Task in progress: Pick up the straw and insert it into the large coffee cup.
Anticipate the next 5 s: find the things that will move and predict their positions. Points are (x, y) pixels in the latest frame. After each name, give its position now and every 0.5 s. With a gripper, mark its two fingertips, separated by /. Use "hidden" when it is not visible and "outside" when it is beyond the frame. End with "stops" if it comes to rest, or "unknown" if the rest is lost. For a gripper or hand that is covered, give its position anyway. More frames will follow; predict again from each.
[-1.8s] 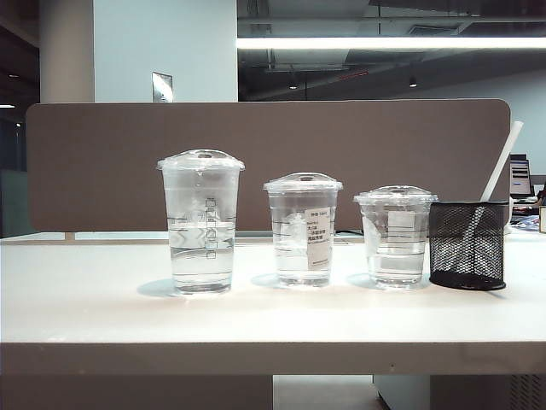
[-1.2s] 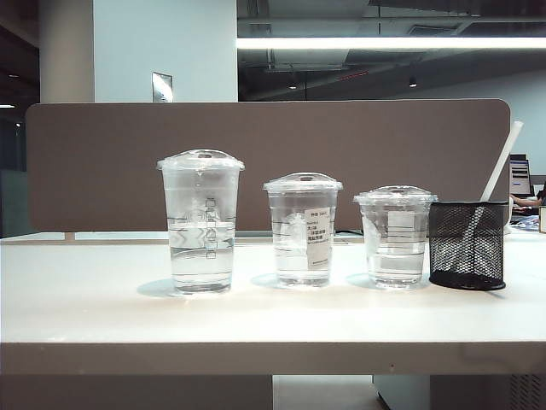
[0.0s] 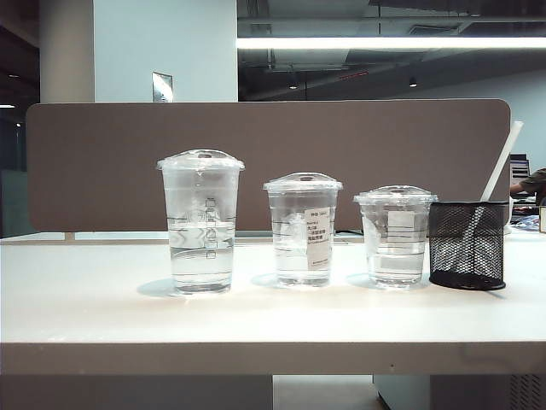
white straw: (485, 197) (485, 197) (485, 197) (485, 197) (485, 197) (485, 197) (485, 197) (485, 197) (485, 197) (483, 196) (458, 134)
black mesh pen holder: (467, 245) (467, 245) (467, 245) (467, 245) (467, 245) (467, 245) (467, 245) (467, 245) (467, 245) (467, 245) (455, 243)
black robot gripper: outside outside outside outside outside outside outside outside (517, 145)/(533, 141) (479, 149)/(502, 144) (474, 131)/(486, 129)

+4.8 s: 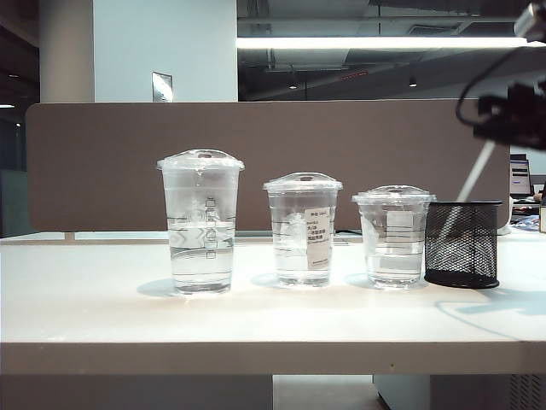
white straw: (471, 181) (436, 56) (322, 40) (251, 58) (221, 73) (220, 77) (216, 107) (204, 171) (199, 196) stops
black mesh pen holder: (462, 244) (445, 242) stops
black robot gripper: (474, 131)/(486, 129) outside outside outside outside outside (201, 24)/(237, 34) outside outside outside outside

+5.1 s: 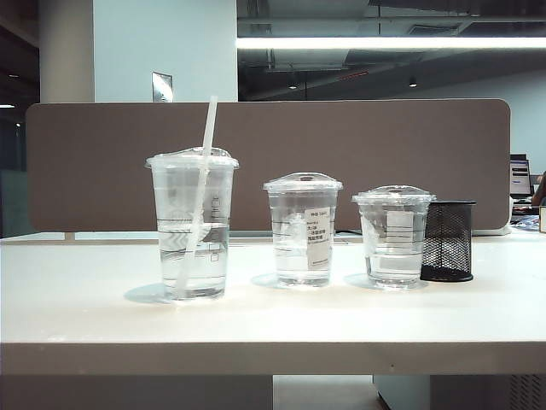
black robot gripper: outside (504, 110)/(514, 111) (506, 178)/(514, 181) (506, 179)/(513, 186) (506, 179)/(513, 186) (506, 179)/(513, 186) (505, 179)/(512, 186) (505, 179)/(512, 186) (505, 179)/(512, 186) outside outside

